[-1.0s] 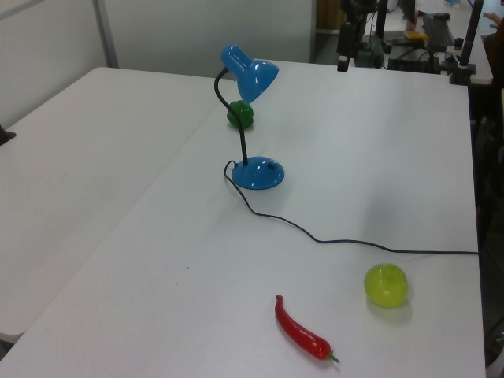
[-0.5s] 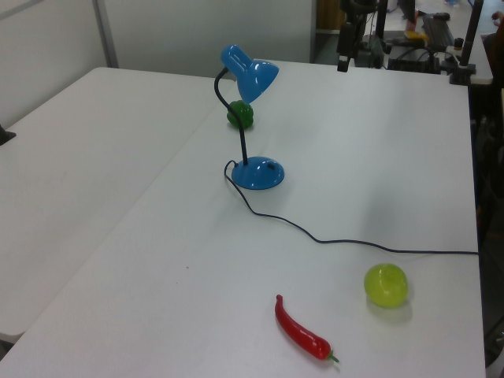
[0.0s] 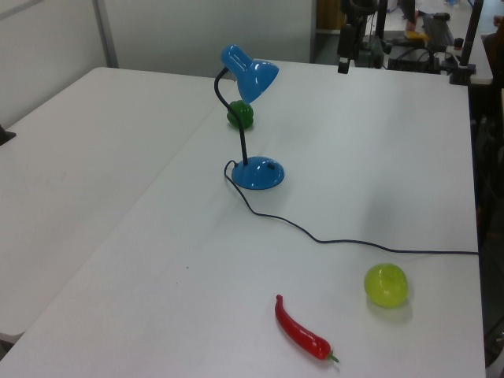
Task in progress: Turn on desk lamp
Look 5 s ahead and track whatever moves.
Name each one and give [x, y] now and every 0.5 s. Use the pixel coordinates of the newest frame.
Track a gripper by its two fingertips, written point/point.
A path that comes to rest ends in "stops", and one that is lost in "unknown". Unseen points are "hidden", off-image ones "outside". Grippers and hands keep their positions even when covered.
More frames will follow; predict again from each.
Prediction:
gripper: [351, 60]/[342, 73] [349, 69]/[344, 76] [342, 75]/[342, 75] [336, 96]/[336, 96] [315, 124]/[315, 125] [292, 138]/[292, 138] [278, 148]/[278, 149] [271, 157]/[271, 157] [268, 163]/[268, 163] stops

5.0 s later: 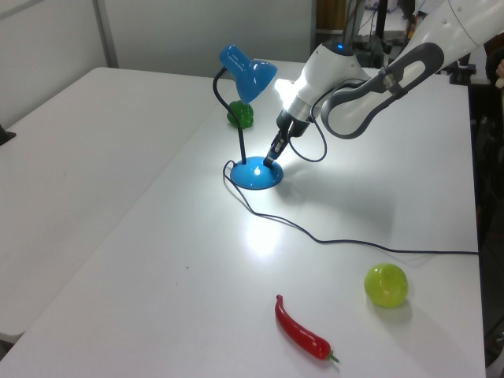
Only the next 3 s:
gripper: [266, 164]/[266, 164] [268, 162]/[268, 162] [290, 157]/[290, 157] [323, 137]/[318, 149] [347, 105]/[336, 119] [354, 86]/[340, 98] [349, 75]/[339, 88]

